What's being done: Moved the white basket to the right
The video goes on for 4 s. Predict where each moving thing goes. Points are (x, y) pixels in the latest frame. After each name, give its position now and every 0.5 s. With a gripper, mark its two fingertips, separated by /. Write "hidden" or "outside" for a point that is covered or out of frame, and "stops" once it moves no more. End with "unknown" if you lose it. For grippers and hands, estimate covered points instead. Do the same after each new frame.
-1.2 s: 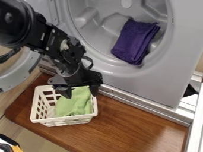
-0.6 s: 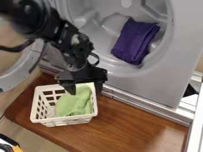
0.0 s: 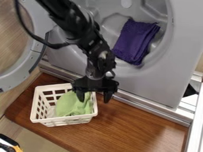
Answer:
white plastic basket: (64, 104) (65, 104) (66, 103) (71, 102) (92, 106) (112, 117) (118, 123) (120, 125) (121, 125)
green cloth: (75, 102) (75, 102) (77, 100) (82, 98) (104, 103) (124, 116) (129, 122) (128, 127) (128, 128)
black robot gripper: (82, 102)/(106, 103) (85, 110)/(102, 111) (89, 108)/(100, 108) (96, 106)/(103, 105) (119, 111)/(127, 111) (140, 127)/(149, 127) (146, 135)/(157, 134) (138, 134)/(162, 136) (136, 131)/(164, 137)

